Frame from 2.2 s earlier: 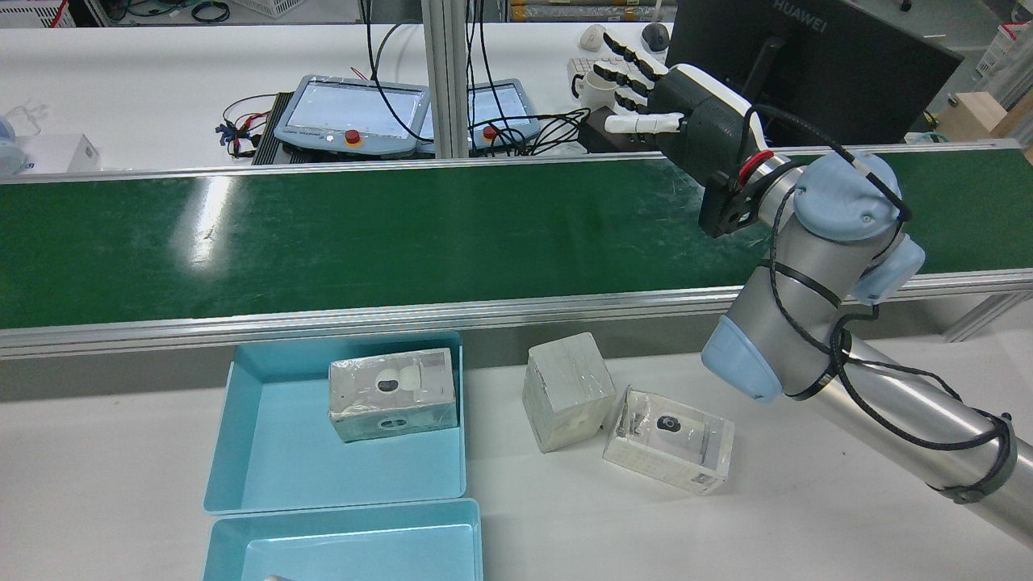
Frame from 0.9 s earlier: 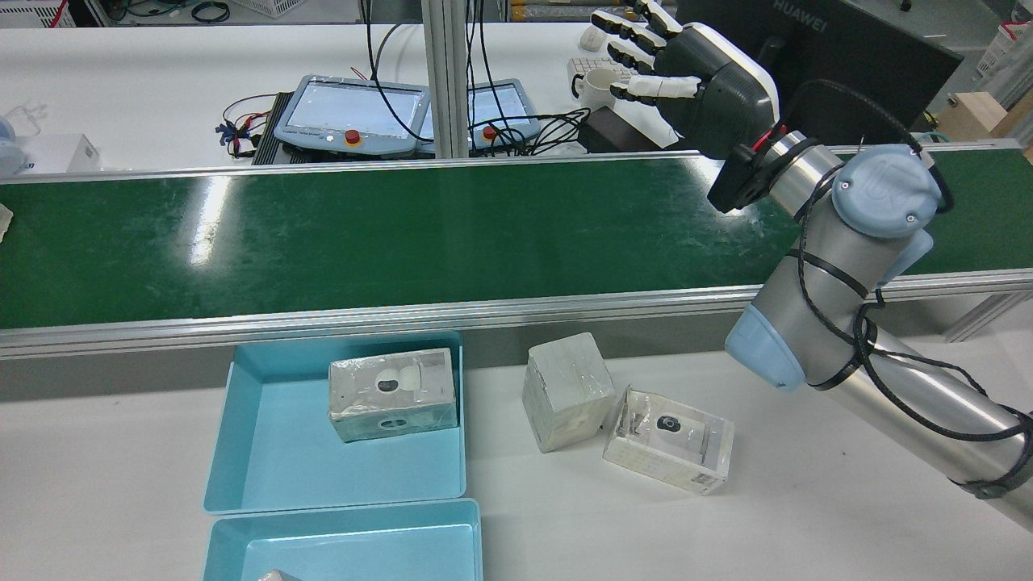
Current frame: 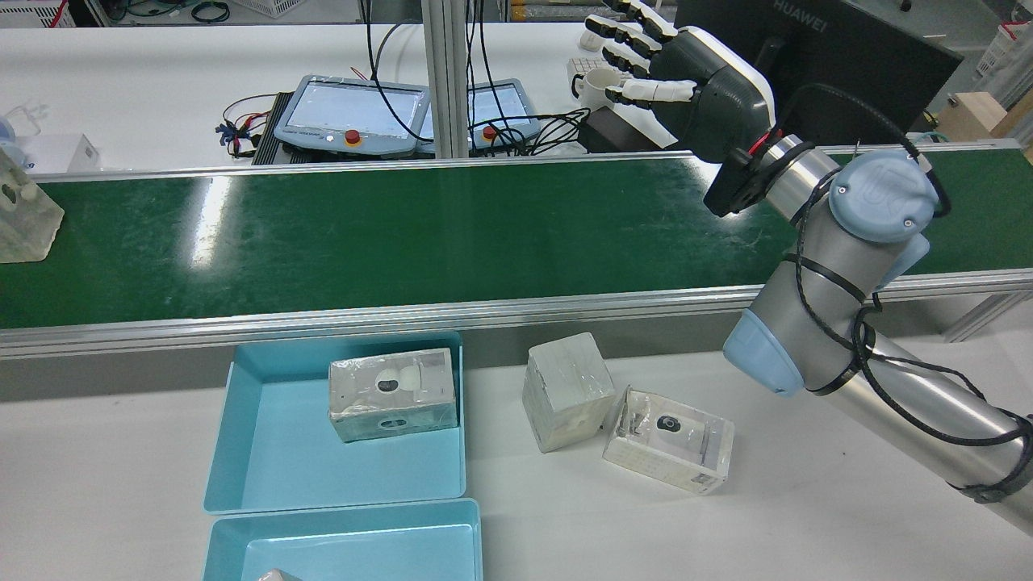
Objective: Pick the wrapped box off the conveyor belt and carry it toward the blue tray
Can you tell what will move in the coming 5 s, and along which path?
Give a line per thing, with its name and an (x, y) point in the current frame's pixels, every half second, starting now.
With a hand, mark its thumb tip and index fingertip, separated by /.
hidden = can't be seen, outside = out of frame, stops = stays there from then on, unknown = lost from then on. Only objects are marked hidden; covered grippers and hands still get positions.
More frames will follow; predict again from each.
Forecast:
tall white plastic-wrapped box: (13, 203) (26, 195) (41, 188) (66, 186) (94, 186) (122, 185) (154, 184) (184, 182) (216, 181) (246, 180) (276, 178)
black and white five-fingered robot hand: (607, 94)/(604, 0) (602, 95)/(598, 1) (598, 98)/(593, 2) (593, 102)/(587, 6) (587, 111)/(579, 19) (581, 120)/(571, 33) (578, 124)/(571, 31) (578, 123)/(570, 33) (578, 123)/(570, 30) (579, 125)/(567, 35) (580, 127)/(565, 41)

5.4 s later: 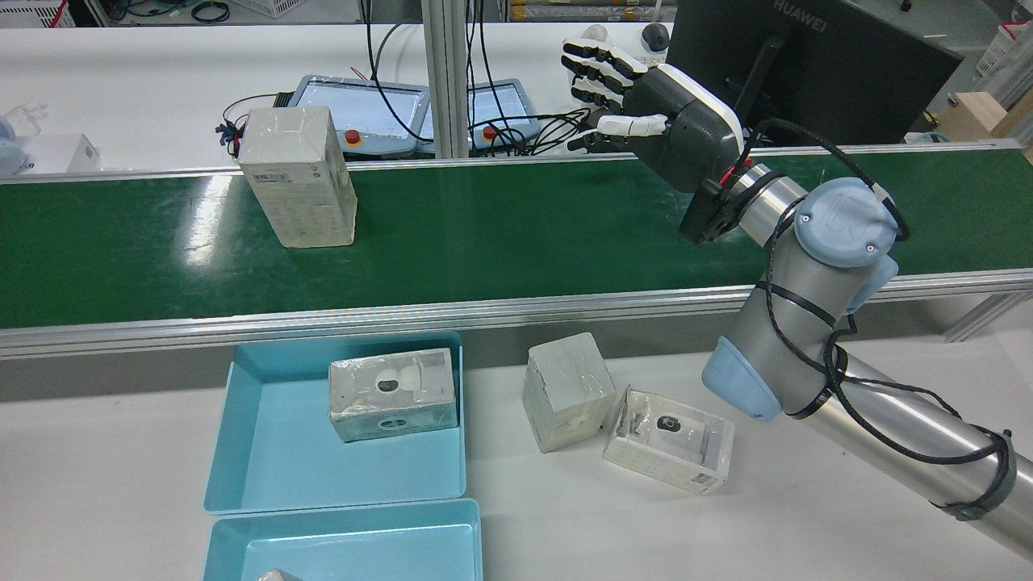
tall white plastic-wrapped box: (299, 178) (327, 176) (356, 175) (386, 174) (415, 173) (445, 171) (475, 170) (505, 168) (535, 169) (545, 183) (511, 186)
black and white five-fingered robot hand: (581, 129)/(563, 45) (579, 130)/(561, 51) (577, 131)/(559, 53) (573, 139)/(556, 61) (568, 153)/(551, 75) (562, 170)/(543, 77) (556, 184)/(535, 91) (555, 184)/(534, 98) (549, 177)/(529, 99) (549, 158)/(535, 108) (528, 134)/(507, 100)

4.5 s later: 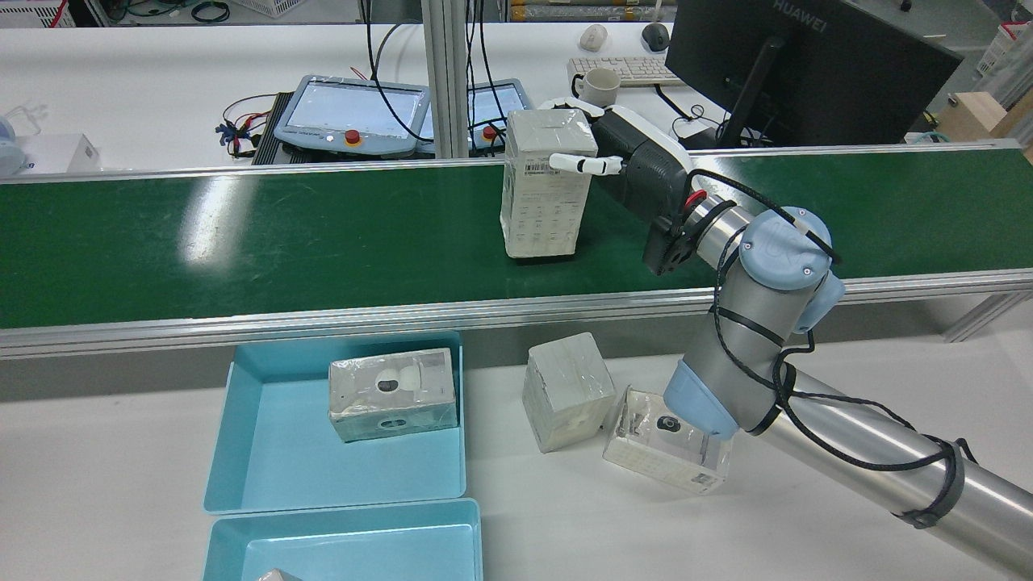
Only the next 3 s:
tall white plastic-wrapped box: (547, 182) (513, 186) (452, 232) (388, 307) (361, 336) (355, 335) (382, 366)
black and white five-fingered robot hand: (550, 160)/(537, 108) (530, 136)/(509, 100) (475, 173)/(444, 134) (397, 265)/(356, 201) (356, 325)/(315, 227) (343, 354)/(310, 221) (344, 360)/(308, 231)

